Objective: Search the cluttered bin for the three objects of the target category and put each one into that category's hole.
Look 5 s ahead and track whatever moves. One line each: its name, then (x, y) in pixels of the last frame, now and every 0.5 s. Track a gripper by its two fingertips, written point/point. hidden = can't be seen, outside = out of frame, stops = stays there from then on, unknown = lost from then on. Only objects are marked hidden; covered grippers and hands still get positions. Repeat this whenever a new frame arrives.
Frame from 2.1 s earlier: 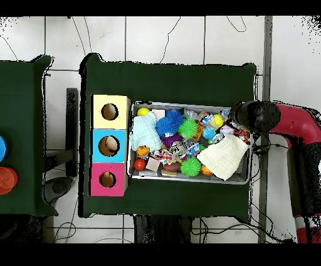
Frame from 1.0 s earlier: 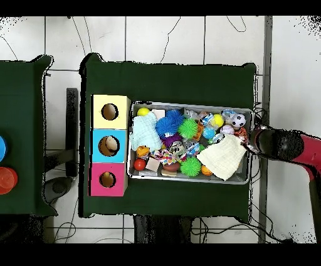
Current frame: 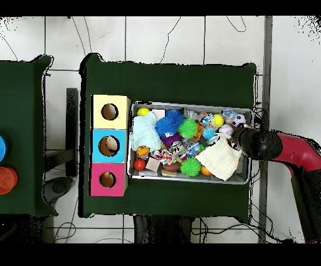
gripper: (229, 137)/(234, 129) (235, 139)/(240, 131) (236, 141)/(241, 133) (234, 141)/(239, 133) (234, 135)/(239, 128) (232, 136)/(237, 129) (231, 136)/(236, 129) (233, 137)/(237, 130) (235, 134)/(235, 134) (235, 134)/(235, 134) (233, 139)/(233, 139)

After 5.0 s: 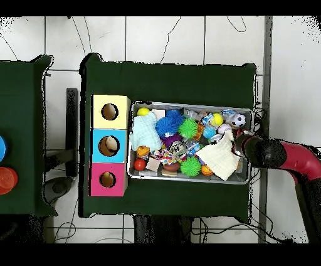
orange striped toy tiger: (238, 137) (230, 140) (214, 144) hidden hidden hidden (185, 164) stops
cream cloth: (220, 156) (217, 157) hidden (199, 162) (192, 163) (190, 164) stops
gripper: (233, 139)/(233, 139) (225, 143)/(225, 143) (207, 149)/(207, 149) (189, 158)/(189, 158) (179, 167)/(179, 167) (176, 168)/(176, 167) (175, 172)/(179, 162) (175, 173)/(179, 164) (179, 176)/(183, 167) (183, 178)/(187, 169) (181, 176)/(185, 167)

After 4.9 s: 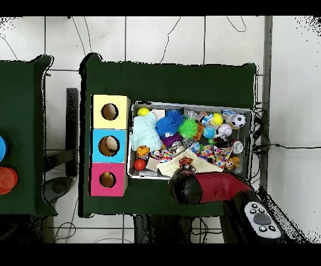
orange striped toy tiger: (186, 162) (186, 161) (187, 161) (187, 161) (187, 161) (187, 161) (187, 161) (187, 159) (183, 155) (161, 153) (136, 164)
gripper: (181, 176)/(185, 168) (181, 175)/(185, 166) (187, 171)/(192, 163) (188, 165)/(193, 156) (183, 165)/(188, 157) (184, 163)/(185, 161) (184, 161)/(184, 161) (185, 159)/(185, 159) (186, 154)/(186, 154) (162, 150)/(162, 150) (126, 164)/(126, 164)

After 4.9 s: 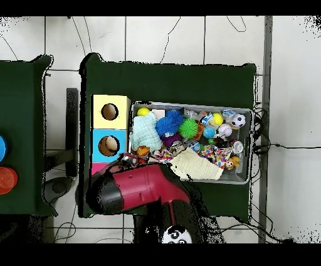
orange striped toy tiger: (137, 162) (128, 175) (125, 184) (116, 195) (110, 203) (111, 202) (108, 197) hidden hidden hidden (104, 171)
gripper: (132, 160)/(132, 160) (123, 178)/(123, 178) (126, 181)/(126, 181) (113, 194)/(113, 194) (107, 202)/(107, 202) (110, 202)/(110, 202) (106, 195)/(106, 195) (102, 183)/(102, 183) (104, 173)/(104, 173) stops

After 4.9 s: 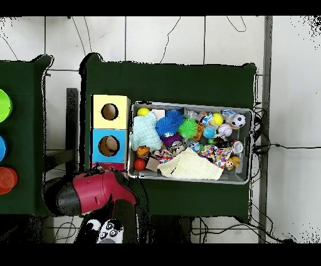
orange striped toy tiger: (104, 171) (103, 171) (104, 172) (106, 176) stops
gripper: (106, 170)/(106, 170) (103, 171)/(103, 171) (104, 171)/(104, 171) (106, 176)/(106, 176) (106, 178)/(106, 178) (105, 178)/(105, 178) (105, 178)/(105, 178) (103, 184)/(108, 175) (104, 185)/(108, 176) (104, 186)/(108, 177) (103, 194)/(109, 184)

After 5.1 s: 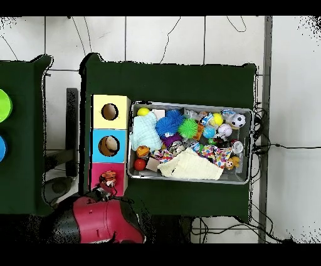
gripper: (103, 194)/(109, 185) (108, 193)/(115, 184) (116, 190)/(123, 181) (116, 189)/(122, 183) (119, 186)/(119, 186) (119, 179)/(119, 179) (120, 175)/(120, 175) (120, 177)/(120, 177) stops

